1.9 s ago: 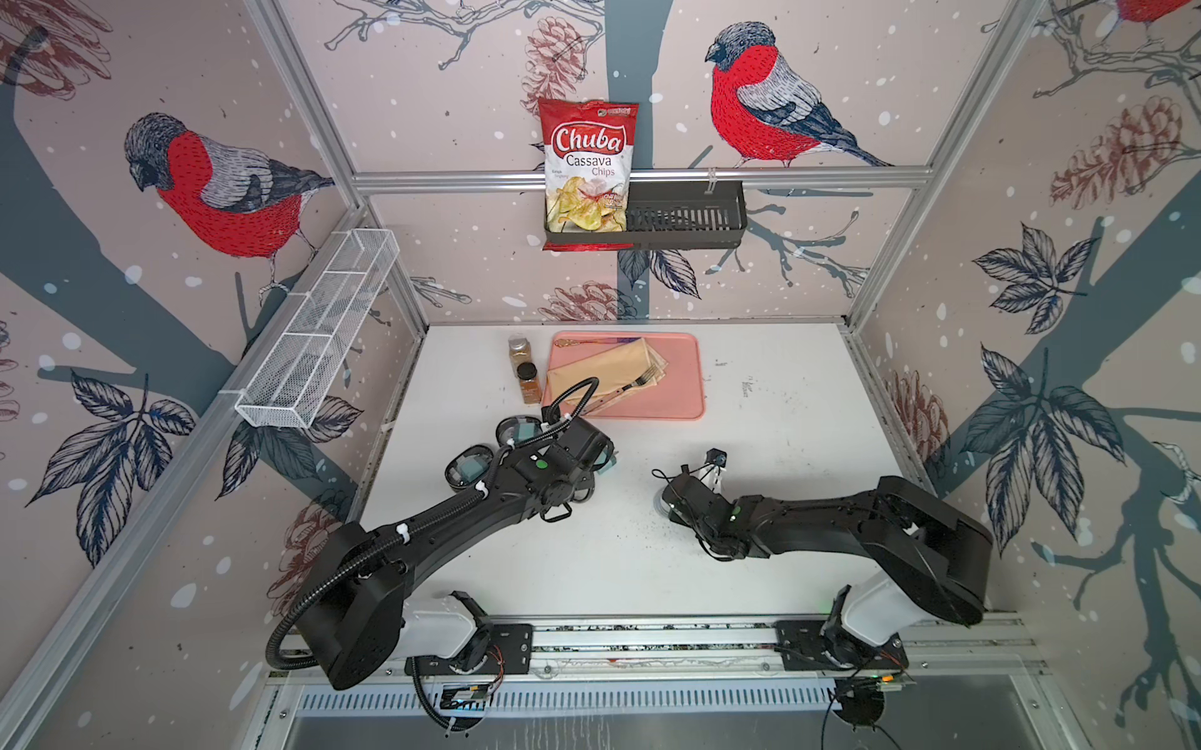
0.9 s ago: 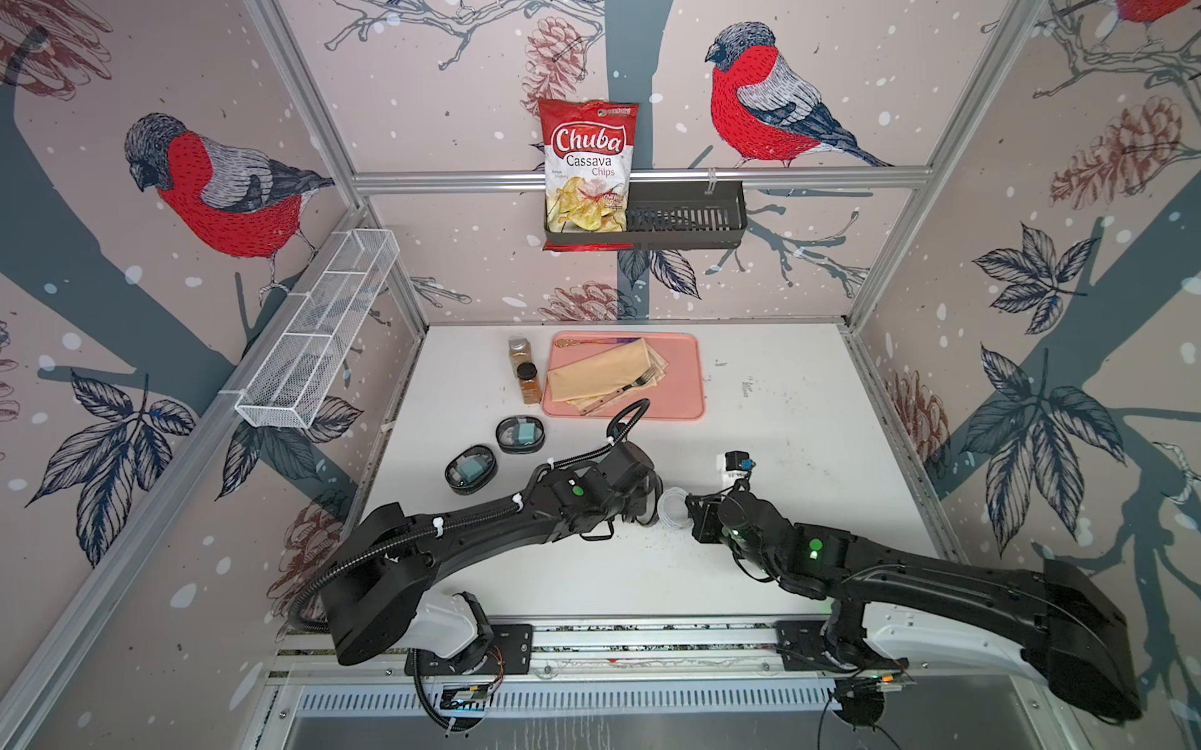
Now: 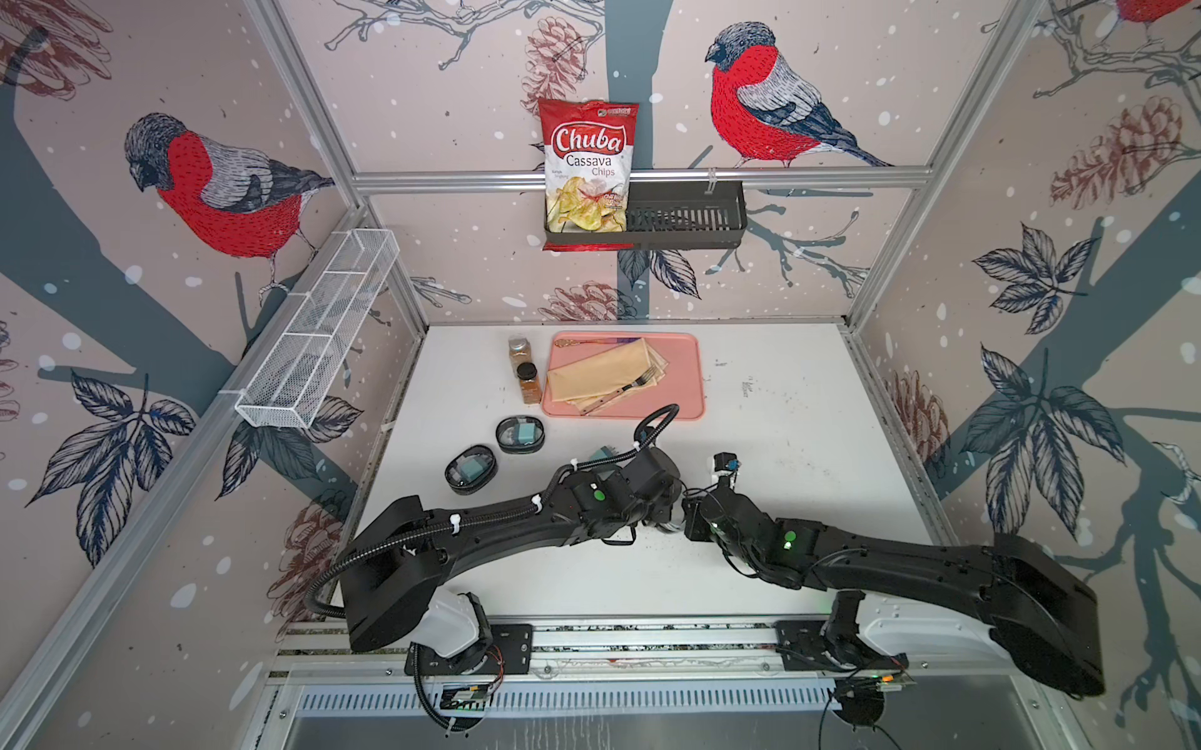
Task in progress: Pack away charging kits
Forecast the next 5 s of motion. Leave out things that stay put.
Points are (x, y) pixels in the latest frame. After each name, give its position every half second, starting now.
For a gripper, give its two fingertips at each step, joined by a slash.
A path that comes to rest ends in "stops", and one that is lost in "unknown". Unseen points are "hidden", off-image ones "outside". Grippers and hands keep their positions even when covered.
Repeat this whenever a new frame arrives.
clear zip pouch with black rim: (676, 510) (677, 511) (677, 512) (676, 513) (672, 512) (633, 506) (571, 500) (544, 494) (545, 493) (560, 491) (578, 489)
coiled black cable: (666, 508) (670, 510) (674, 512) hidden (666, 512) (631, 508) (571, 502) (544, 496) (545, 495) (560, 492) (578, 489)
robot's left gripper: (660, 491)/(662, 491) (669, 497)/(672, 498) (672, 498)/(675, 498) (674, 498)/(677, 499) (664, 491)/(666, 492) (639, 491)/(641, 491) (555, 491)/(557, 490) (517, 492)/(520, 491) (525, 484)/(528, 483) (545, 483)/(547, 483) (566, 476)/(568, 476)
robot's right gripper: (684, 502)/(688, 503) (685, 502)/(689, 503) (686, 501)/(691, 502) (685, 500)/(689, 501) (681, 498)/(695, 502) (673, 488)/(702, 494) (635, 465)/(676, 473) (590, 453)/(633, 457) (614, 461)/(655, 464) (620, 458)/(645, 459) (627, 465)/(645, 466)

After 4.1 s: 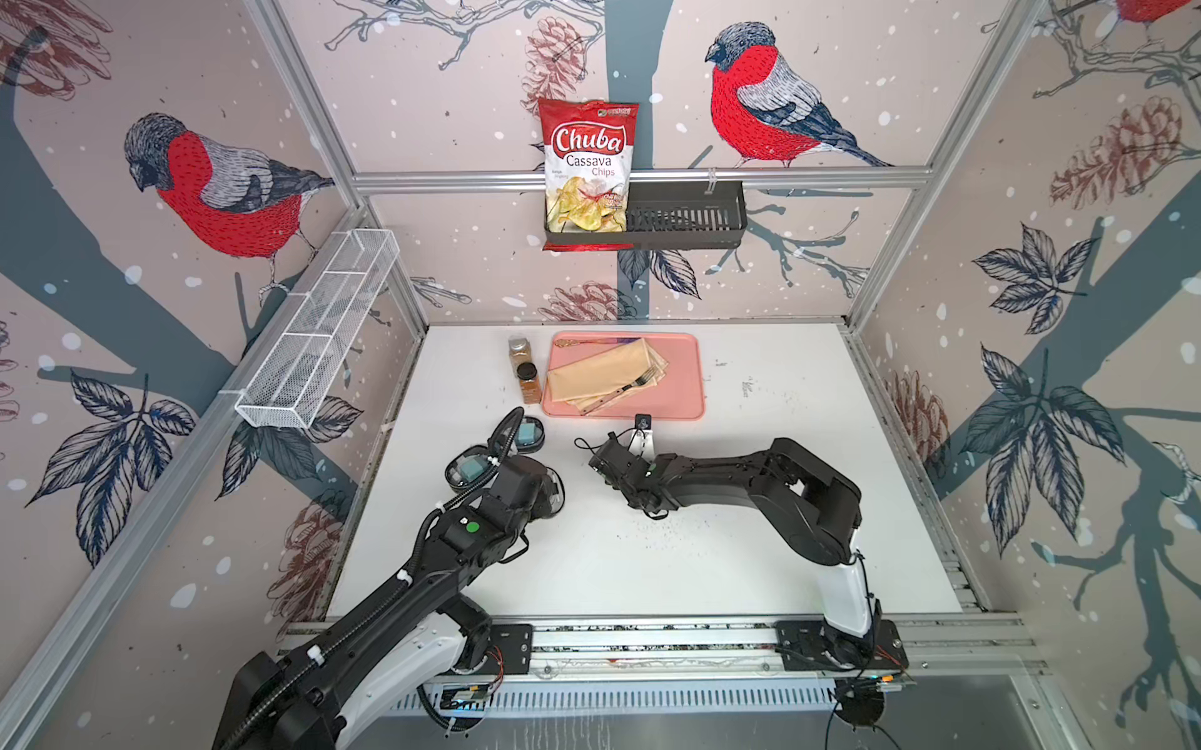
clear zip pouch with black rim: (546, 493) (564, 491) (582, 488) (608, 482) stops
coiled black cable: (546, 495) (564, 492) (582, 488) (608, 482) stops
robot's left gripper: (528, 486)/(531, 485) (548, 479)/(551, 478) (568, 476)/(571, 476) (591, 464)/(593, 464) (600, 469)/(602, 469) (603, 470)/(605, 470) (603, 470)/(605, 470) (603, 469)/(605, 469) (586, 466)/(618, 463) (555, 465)/(595, 458) (540, 463)/(580, 454)
robot's right gripper: (618, 462)/(656, 464) (620, 457)/(643, 458) (628, 471)/(646, 472) (621, 481)/(639, 480) (614, 477)/(631, 476) (607, 477)/(624, 476) (603, 479)/(621, 479) (603, 478)/(626, 477) (627, 468)/(656, 470) (629, 462)/(664, 464) (617, 473)/(635, 472)

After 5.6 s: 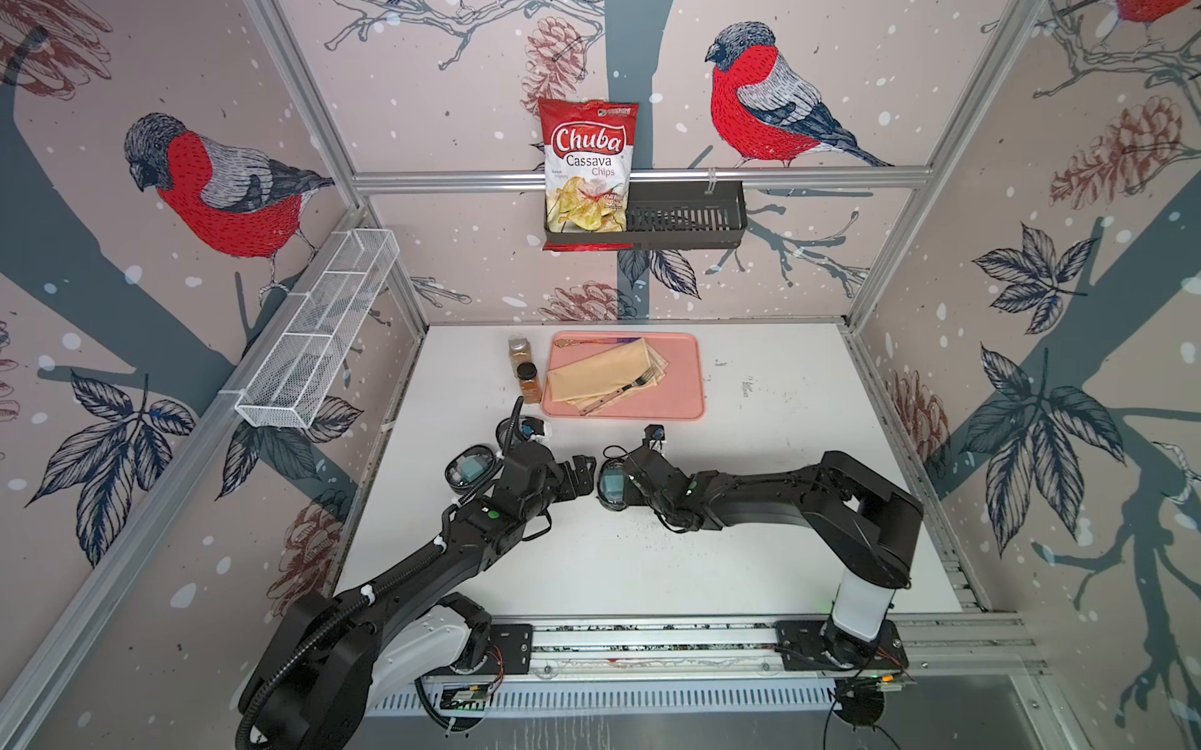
clear zip pouch with black rim: (614, 484) (616, 484) (616, 483) (616, 483) (616, 482) (616, 482) (616, 482) (616, 482) (596, 465) (570, 443) (544, 420)
teal charger block: (612, 484) (614, 484) (616, 484) (616, 484) (616, 484) (616, 484) (616, 484) (616, 485) (596, 470) (569, 448) (542, 426)
coiled black cable: (614, 484) (616, 484) (616, 483) (616, 483) (616, 482) (616, 482) (616, 482) (616, 482) (596, 465) (570, 443) (544, 420)
robot's left gripper: (554, 468)/(594, 461) (565, 476)/(599, 467) (590, 484)/(617, 475) (599, 480)/(621, 471) (607, 478)/(624, 470) (614, 478)/(622, 473) (616, 480)/(627, 474) (620, 479)/(626, 475) (593, 470)/(603, 466) (550, 416)/(559, 418) (540, 398)/(548, 408)
robot's right gripper: (632, 477)/(634, 477) (634, 478)/(635, 478) (633, 476)/(633, 476) (633, 476)/(633, 476) (632, 475)/(632, 475) (631, 476)/(632, 476) (631, 476)/(632, 476) (630, 477)/(637, 478) (629, 479)/(653, 475) (631, 504)/(658, 481) (584, 533)/(600, 507)

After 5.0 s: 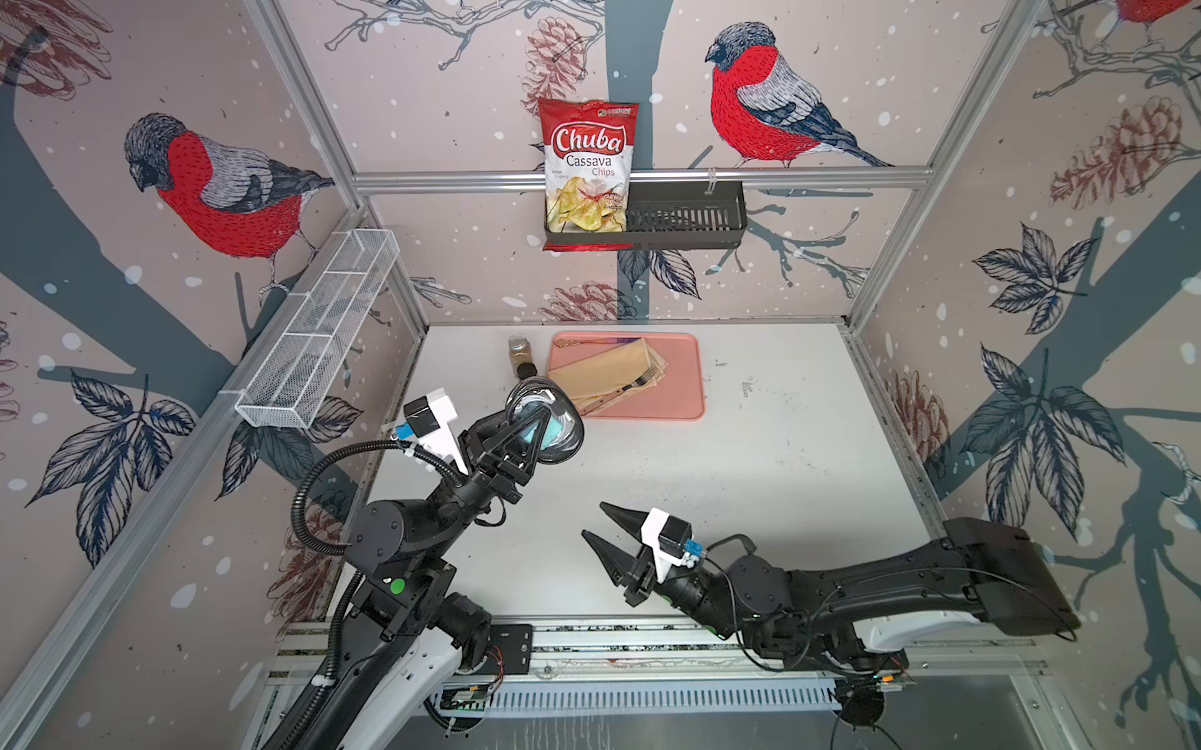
clear zip pouch with black rim: (544, 420) (544, 417) (546, 412) (542, 411) (540, 411) (539, 414) (543, 422) (553, 427) (560, 432) stops
teal charger block: (542, 426) (542, 423) (544, 420) (540, 419) (538, 419) (537, 421) (543, 431) (551, 438) (559, 443) stops
coiled black cable: (544, 420) (544, 417) (546, 412) (542, 411) (540, 411) (539, 414) (543, 422) (553, 427) (560, 432) stops
robot's left gripper: (540, 398)/(548, 408) (538, 398)/(544, 406) (542, 392)/(548, 399) (538, 391)/(544, 397) (536, 390)/(543, 396) (532, 395)/(539, 400) (535, 403)/(542, 408) (552, 409)/(559, 415) (554, 418)/(562, 424) (566, 420)/(574, 427) (564, 422)/(571, 429)
robot's right gripper: (584, 533)/(600, 507) (546, 490)/(558, 475) (539, 465)/(551, 452) (529, 455)/(540, 444) (530, 446)/(533, 442) (548, 446)/(549, 445) (575, 435)/(576, 434) (588, 428)/(588, 427) (594, 429)/(595, 428) (591, 440)/(592, 439) (588, 444)/(589, 443)

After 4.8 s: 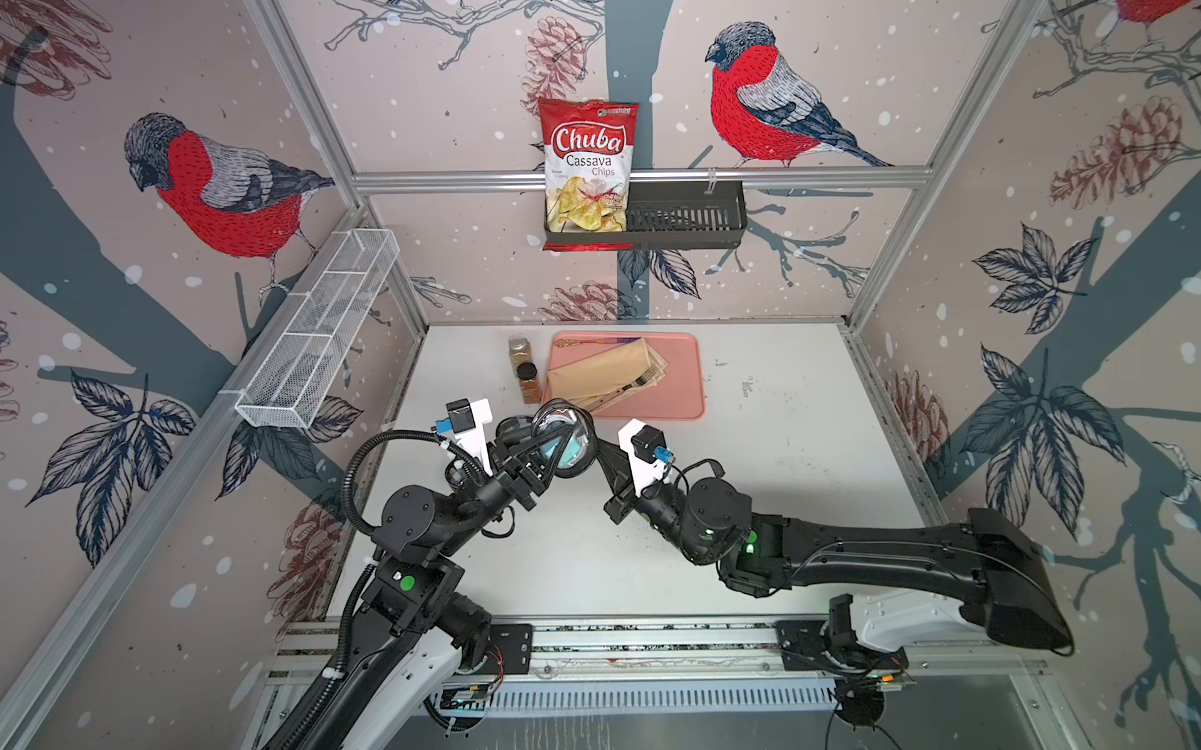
clear zip pouch with black rim: (561, 437) (556, 438) (552, 437) (553, 437) (560, 442) (566, 444) (573, 443) (591, 442) (593, 433) (582, 442) (581, 436)
teal charger block: (561, 448) (555, 450) (549, 447) (548, 448) (556, 451) (561, 454) (569, 452) (587, 450) (592, 439) (577, 451) (575, 439)
coiled black cable: (561, 437) (556, 438) (552, 437) (553, 437) (560, 442) (566, 444) (573, 443) (591, 442) (593, 433) (582, 442) (581, 436)
robot's left gripper: (564, 421)/(571, 428) (563, 423)/(570, 431) (566, 423)/(572, 429) (564, 425)/(571, 432) (572, 433)/(579, 439) (578, 437)/(586, 442) (586, 437)/(594, 442) (592, 440)/(600, 446) (593, 441)/(607, 457) (579, 423)/(594, 447) (573, 421)/(586, 447)
robot's right gripper: (589, 443)/(590, 442) (585, 446)/(586, 445) (571, 458)/(572, 457) (582, 444)/(583, 443) (592, 428)/(593, 427) (595, 419)/(596, 418) (600, 412)/(601, 411) (610, 419)/(611, 419) (622, 408)/(623, 408) (602, 431)/(603, 430) (611, 424)/(611, 424)

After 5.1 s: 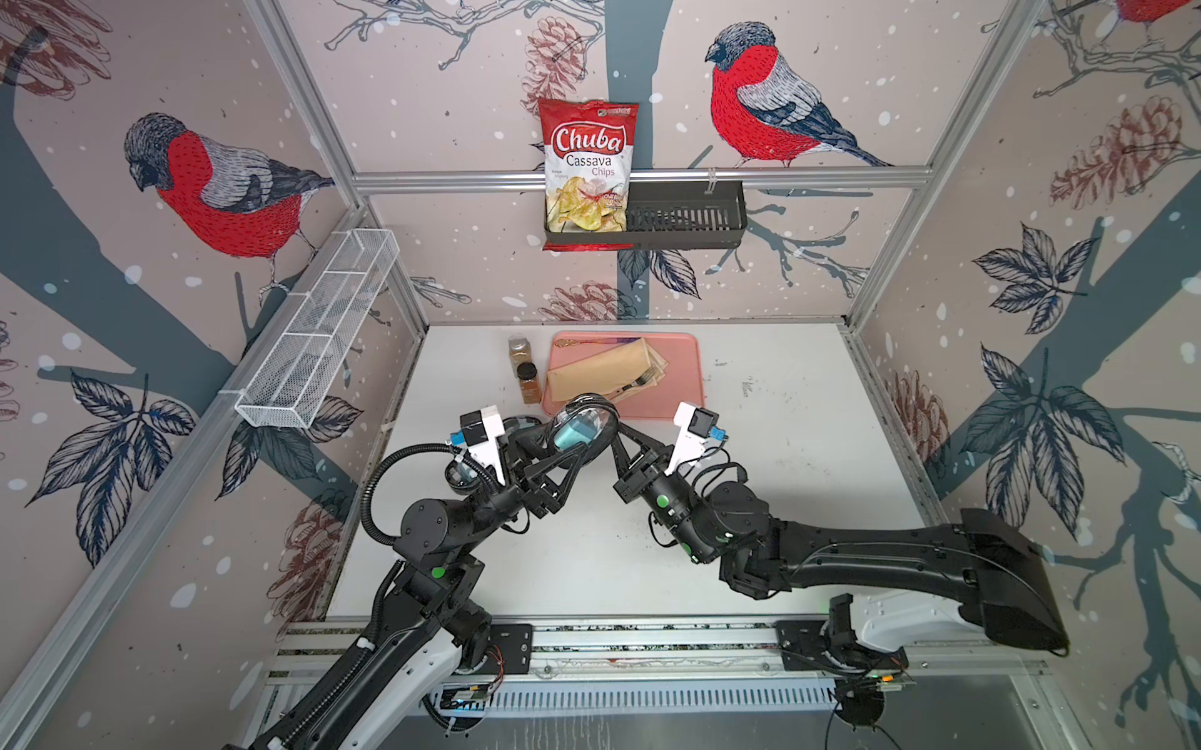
clear zip pouch with black rim: (582, 433) (578, 433) (586, 443) (593, 454) (596, 463) (597, 477) (595, 464) stops
teal charger block: (576, 435) (570, 439) (578, 448) (585, 457) (590, 468) (590, 481) (589, 467) stops
coiled black cable: (582, 433) (578, 433) (586, 443) (593, 454) (596, 463) (597, 477) (595, 464) stops
robot's left gripper: (573, 420)/(586, 445) (586, 421)/(591, 429) (587, 432)/(594, 440) (597, 449)/(606, 456) (601, 453)/(611, 460) (600, 481)/(610, 487) (599, 455)/(609, 461) stops
robot's right gripper: (609, 423)/(609, 423) (604, 422)/(605, 422) (617, 435)/(618, 435) (632, 441)/(633, 440) (641, 433)/(641, 432) (647, 407)/(651, 401) (638, 472)/(649, 442) (615, 458)/(625, 435) (616, 447)/(621, 437) (620, 442)/(620, 441) (624, 435)/(624, 434)

